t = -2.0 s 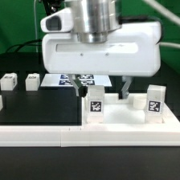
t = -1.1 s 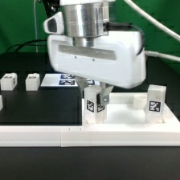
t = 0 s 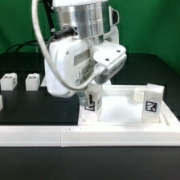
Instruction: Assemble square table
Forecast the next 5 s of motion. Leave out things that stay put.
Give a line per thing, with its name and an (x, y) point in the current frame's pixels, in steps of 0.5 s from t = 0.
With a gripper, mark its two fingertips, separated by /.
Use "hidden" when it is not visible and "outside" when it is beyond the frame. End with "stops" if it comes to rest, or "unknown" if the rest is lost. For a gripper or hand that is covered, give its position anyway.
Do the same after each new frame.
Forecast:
white square tabletop: (122, 109) (121, 112) stops
gripper: (94, 97)/(88, 103) (96, 96)/(86, 104) (99, 94)/(82, 108) (99, 94)/(82, 108) (103, 84)/(96, 94) (101, 77)/(116, 83) (91, 74)/(121, 76) (90, 73)/(121, 75) (82, 85)/(110, 89) (73, 88)/(104, 89) (63, 92)/(95, 91)

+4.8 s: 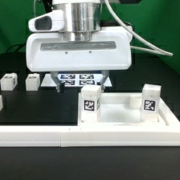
white square tabletop: (120, 112) (120, 112) (120, 112) (119, 112) (117, 111) (115, 110) (110, 109) (100, 106) (87, 103) (81, 104) (79, 104)
white table leg with tags: (91, 104) (91, 104) (91, 104) (91, 104) (89, 103) (88, 103) (89, 102) (97, 99) (107, 94) (109, 91) (114, 87)
white table leg with tags: (150, 103) (150, 103) (150, 103) (150, 103) (148, 102) (146, 101) (143, 98) (135, 89) (119, 80) hidden hidden
gripper: (64, 92)/(96, 91) (68, 100)/(100, 98) (64, 114)/(95, 113) (70, 113)/(87, 113) (77, 113)/(80, 113) (77, 113)/(80, 113) (70, 114)/(72, 113) (73, 115)/(75, 114) (70, 116)/(71, 114) (89, 118)/(89, 117) (101, 117)/(100, 116)

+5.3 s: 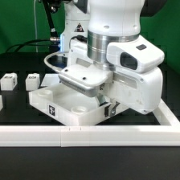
white square tabletop: (80, 102) (82, 103) (94, 108) (106, 110) (112, 110) (111, 110) stops
white table leg with tags: (121, 84) (115, 79) (121, 82) (129, 83) (136, 84) stops
white table leg with tags: hidden (67, 73) (71, 77) (80, 81) (88, 82) stops
gripper: (107, 114)/(104, 113) (112, 113)/(109, 112) (132, 110)/(129, 110) (141, 113)/(138, 113) (149, 111)/(146, 111) (145, 110)/(131, 108) (148, 111)/(118, 104) (148, 110)/(119, 103) (109, 61)/(77, 50) (83, 65)/(57, 49) (44, 56)/(37, 40)

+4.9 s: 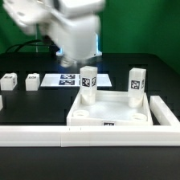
white table leg with tags: (33, 82) (33, 82) (33, 82) (33, 82) (33, 82) (33, 82) (33, 82) (33, 82) (33, 82) (33, 82) (37, 81)
gripper: (58, 61)/(44, 44) (27, 55)/(34, 39) (17, 60)/(41, 51) (24, 71)/(51, 64) (15, 67)/(41, 66) (21, 68)/(46, 67) (29, 74)/(52, 73) (31, 75)/(54, 73) (23, 75)/(46, 70) (25, 82)/(47, 78) (32, 82)/(42, 80)

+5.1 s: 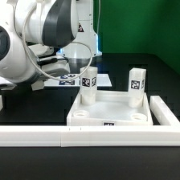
white table leg with tags: (38, 81) (38, 70) (37, 59) (39, 48) (53, 42) (68, 48) (89, 51) (117, 67) (135, 85) (137, 96) (139, 100)
gripper: (32, 82)/(42, 80) (33, 82)/(42, 80) (30, 52)/(40, 48) (32, 52)/(44, 47) (42, 45)/(55, 41) (69, 49)/(83, 47) (88, 50)/(103, 49) (112, 66)/(128, 64) (126, 86)/(142, 84) (129, 96)/(144, 94) (131, 100)/(146, 98)

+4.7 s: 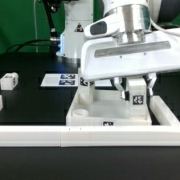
white square tabletop: (109, 109) (110, 110) (110, 110) (110, 110) (110, 110) (110, 110) (111, 110) (111, 110) (121, 112) (124, 113) (124, 113)
white table leg with tags: (135, 82) (136, 83) (136, 83) (136, 83) (136, 83) (136, 83) (136, 83) (136, 83) (139, 85) (142, 85) (142, 85)
white table leg with tags: (86, 81) (87, 81) (88, 81) (88, 81) (88, 81) (88, 81) (88, 81) (88, 81) (91, 84) (93, 85) (93, 85)
white table leg with tags: (138, 100) (140, 100) (141, 100) (141, 100) (141, 100) (140, 100) (140, 100) (140, 100) (152, 102) (157, 103) (157, 103)
gripper: (129, 100)/(144, 98) (128, 100)/(148, 98) (121, 101)/(155, 98) (128, 90)/(163, 84) (124, 94)/(159, 89) (121, 95)/(155, 91) (124, 95)/(155, 94) (132, 95)/(148, 95) (141, 94)/(153, 99) (149, 93)/(154, 99) (150, 92)/(172, 100)

